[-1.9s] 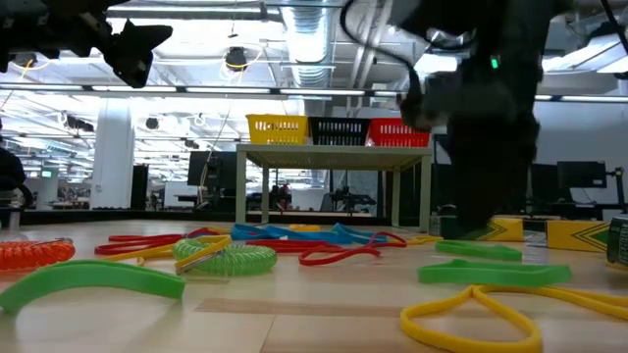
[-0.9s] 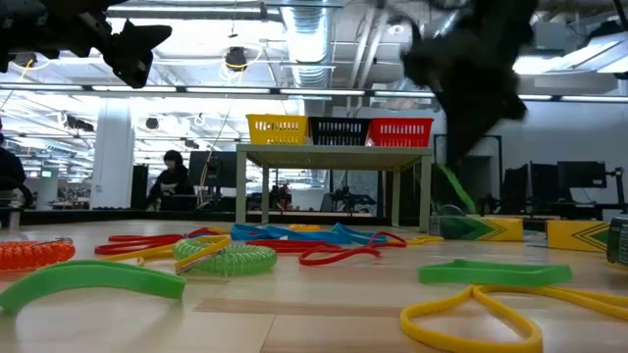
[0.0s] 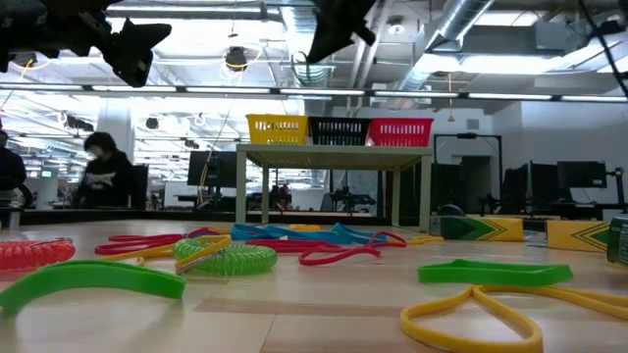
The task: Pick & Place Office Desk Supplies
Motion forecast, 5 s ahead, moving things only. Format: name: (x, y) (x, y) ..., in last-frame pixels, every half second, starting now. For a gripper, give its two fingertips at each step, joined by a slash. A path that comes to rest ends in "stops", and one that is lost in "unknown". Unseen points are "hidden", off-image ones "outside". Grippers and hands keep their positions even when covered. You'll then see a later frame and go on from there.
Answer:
green rubber band: (309, 70) (299, 81) (288, 93) (278, 105) (280, 115) hidden hidden hidden hidden hidden hidden
robot's left gripper: (170, 26)/outside (170, 25)/outside (170, 23)/outside (170, 22)/outside (170, 22)/outside (170, 22)/outside (171, 19)/outside (171, 16)/outside (171, 5)/outside (198, 49)/(186, 22) (247, 74)/(246, 56)
robot's right gripper: (308, 63)/(308, 63) (283, 63)/(283, 63) (283, 87)/(283, 87) (283, 92)/(283, 92) (286, 102)/(286, 102) (284, 106)/(292, 105) (290, 49)/(302, 51) outside outside (431, 6)/(434, 14) outside

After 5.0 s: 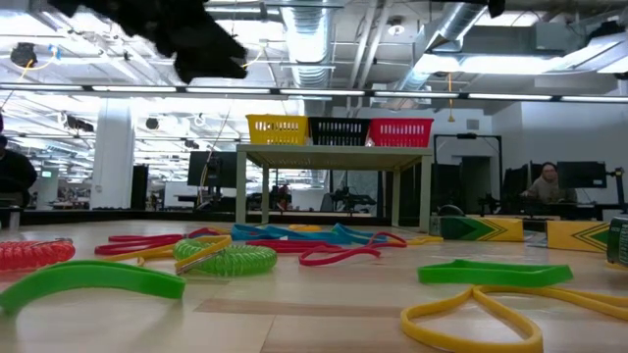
thin tan rubber band: (230, 229) (230, 229) (230, 229) (230, 229) (230, 229) (230, 229) (230, 229) (230, 229) (230, 229) (263, 117) (276, 84)
robot's left gripper: (247, 74)/(246, 56) (265, 114)/(258, 100) (259, 196)/(260, 199) (249, 227)/(250, 230) (254, 211)/(254, 211) (251, 135)/(251, 135) (256, 184)/(254, 185) (249, 230)/(247, 235) (246, 226)/(246, 226) (275, 101)/(275, 101) (281, 40)/(281, 40)
robot's right gripper: outside outside/(432, 2) outside/(433, 4) outside/(435, 9) outside/(435, 9) (436, 2)/(436, 11) (439, 3)/(438, 13) (441, 7)/(440, 16) (441, 7)/(440, 16) (441, 8)/(440, 17) (444, 12)/(443, 21)

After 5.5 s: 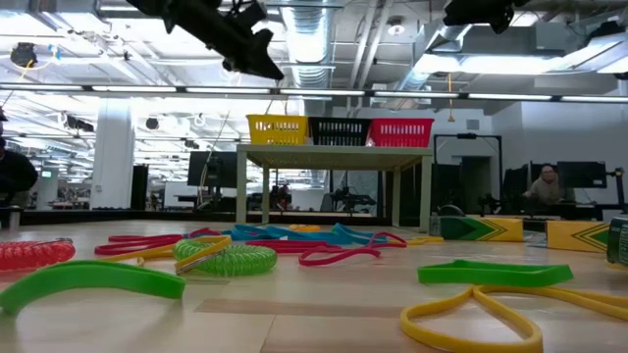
red rubber band: (139, 243) (139, 243) (139, 243) (139, 243) (139, 243) (170, 206) (221, 146) (260, 101) (277, 103) hidden hidden
robot's left gripper: (281, 77)/(282, 77) (251, 99)/(256, 96) (183, 99)/(162, 83) (173, 193)/(148, 191) (159, 251)/(142, 256) (162, 235)/(162, 235) (260, 82)/(260, 82) (272, 54)/(272, 54) (273, 87)/(273, 87) (273, 92)/(278, 92) (275, 84)/(278, 76)

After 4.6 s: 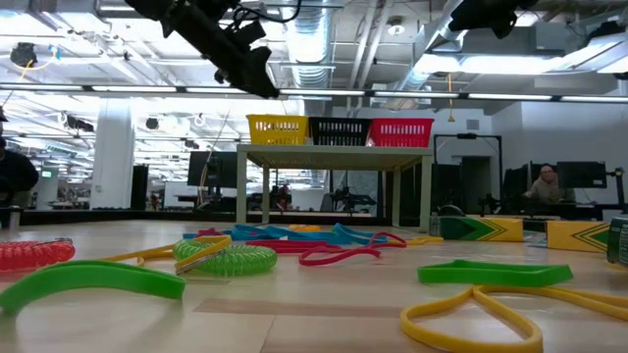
red rubber band: (216, 233) (216, 233) (216, 233) (216, 233) (216, 233) (230, 219) (256, 154) (284, 63) hidden hidden hidden
robot's left gripper: (269, 95)/(277, 95) (272, 91)/(273, 82) (219, 175)/(220, 172) (238, 210)/(245, 211) (242, 238)/(249, 243) (242, 238)/(242, 238) (281, 99)/(281, 99) (283, 36)/(283, 36) (289, 91)/(289, 91) (276, 105)/(285, 107) (278, 80)/(290, 78)

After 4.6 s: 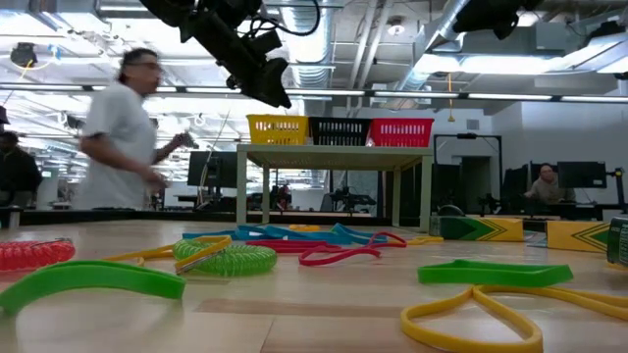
blue rubber band: (259, 231) (259, 231) (259, 231) (259, 231) (259, 231) (259, 231) (259, 231) (259, 231) (259, 231) (258, 232) (265, 211)
robot's left gripper: (278, 105)/(288, 106) (277, 66)/(290, 62) (290, 1)/outside outside (249, 60)/(235, 22) (245, 141)/(237, 123) (276, 127)/(282, 112) (264, 193)/(266, 195) (263, 214)/(266, 215) (261, 241)/(264, 247) (265, 233)/(266, 233)
robot's right gripper: (456, 20)/(453, 29) (454, 18)/(451, 28) (449, 26)/(448, 35) (449, 26)/(448, 35) (449, 26)/(448, 35) (449, 26)/(448, 35) (449, 26)/(448, 35) (451, 27)/(449, 36) (454, 32)/(452, 41) stops

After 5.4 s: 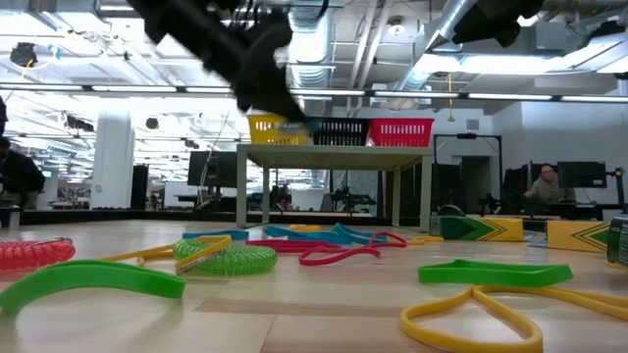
blue rubber band: (297, 126) (292, 78) hidden hidden hidden hidden hidden hidden hidden hidden hidden
blue rubber band: (216, 235) (216, 235) (216, 235) (216, 235) (216, 235) (216, 235) (216, 235) (216, 235) (225, 198) (250, 123) (281, 71)
robot's left gripper: (307, 123)/(307, 123) (303, 66)/(303, 66) (288, 87)/(291, 87) (275, 99)/(286, 98) (254, 108)/(259, 98) (246, 152)/(255, 145) (237, 209)/(244, 213) (213, 248)/(216, 253) (216, 241)/(216, 241) (261, 104)/(261, 104) (278, 74)/(278, 74)

